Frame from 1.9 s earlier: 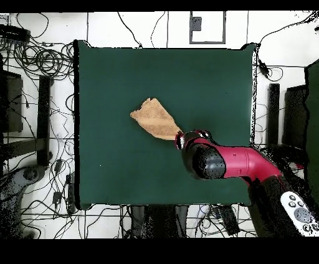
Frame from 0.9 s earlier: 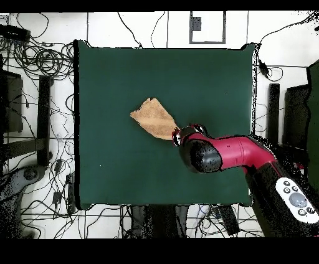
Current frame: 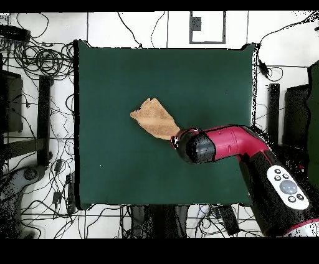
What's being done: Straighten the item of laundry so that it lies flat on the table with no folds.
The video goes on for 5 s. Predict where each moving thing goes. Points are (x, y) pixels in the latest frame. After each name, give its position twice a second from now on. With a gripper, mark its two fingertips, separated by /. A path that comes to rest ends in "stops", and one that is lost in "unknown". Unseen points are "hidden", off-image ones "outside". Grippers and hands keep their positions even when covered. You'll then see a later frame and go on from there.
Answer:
gripper: (179, 136)/(189, 133) (183, 136)/(192, 133) (187, 134)/(196, 130) (187, 134)/(196, 130) (188, 137)/(197, 133) (191, 138)/(200, 134) (189, 143)/(198, 139) (188, 145)/(196, 141) (187, 146)/(195, 142) (189, 146)/(197, 143) (191, 146)/(200, 142)

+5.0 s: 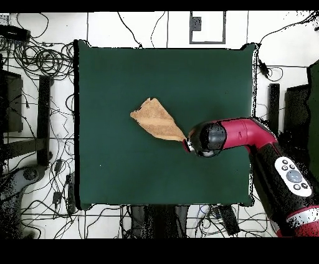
orange towel: (158, 121) (158, 121) (158, 121) (158, 121) (158, 121) (158, 119) (158, 118) (158, 117) (159, 117) (161, 116) (178, 117)
gripper: (190, 145)/(199, 142) (186, 147)/(194, 144) (182, 150)/(190, 146) (181, 149)/(189, 145) (184, 140)/(192, 136) (186, 134)/(195, 130) (184, 132)/(192, 128) (189, 130)/(189, 130) (189, 130)/(189, 130) (190, 129)/(190, 129) (200, 129)/(200, 129)

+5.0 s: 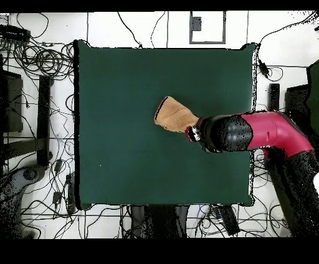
orange towel: (176, 116) (192, 125) (192, 118) (191, 106) (161, 79) (159, 68) (181, 73) (193, 86) (193, 91) (193, 95) (198, 106)
gripper: (199, 128)/(199, 128) (209, 131)/(209, 131) (212, 125)/(212, 125) (211, 106)/(211, 106) (175, 63)/(175, 63) (173, 60)/(173, 60) (198, 69)/(198, 69) (219, 96)/(219, 96) (215, 110)/(215, 110) (215, 122)/(215, 122) (223, 134)/(223, 134)

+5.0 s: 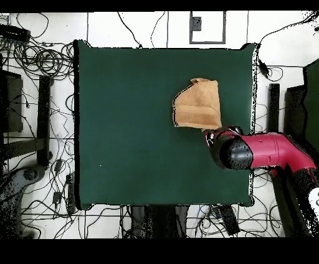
orange towel: (198, 106) (200, 112) (202, 119) (205, 132) (210, 144) (211, 147) (216, 152) (223, 159) (226, 163) (223, 161) (218, 157)
gripper: (222, 131)/(222, 131) (225, 139)/(225, 139) (223, 146)/(223, 146) (225, 158)/(225, 158) (237, 171)/(237, 171) (238, 174)/(238, 174) (243, 176)/(243, 176) (253, 179)/(253, 179) (256, 183)/(256, 183) (250, 183)/(250, 183) (228, 163)/(228, 163)

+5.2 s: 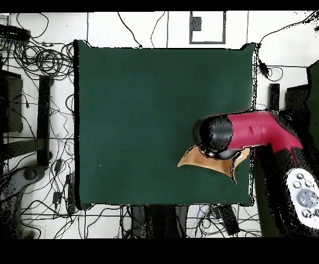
orange towel: (215, 155) (206, 141) (198, 134) (188, 126) (172, 108) (163, 100) stops
gripper: (221, 150)/(221, 150) (197, 126)/(197, 126) (184, 117)/(184, 117) (177, 110)/(177, 110) (162, 89)/(162, 89) (150, 88)/(150, 88) (151, 98)/(158, 94) (155, 102)/(163, 97) (159, 102)/(167, 98) stops

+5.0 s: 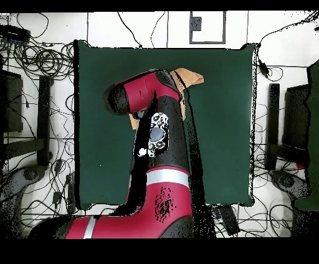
gripper: (159, 103)/(168, 99) (155, 106)/(164, 103) (159, 121)/(167, 117) (160, 123)/(169, 119) (160, 123)/(169, 119) (160, 123)/(169, 119) (160, 123)/(169, 120) (161, 125)/(170, 121) (164, 125)/(172, 121) (171, 124)/(179, 120) (174, 117)/(181, 113)

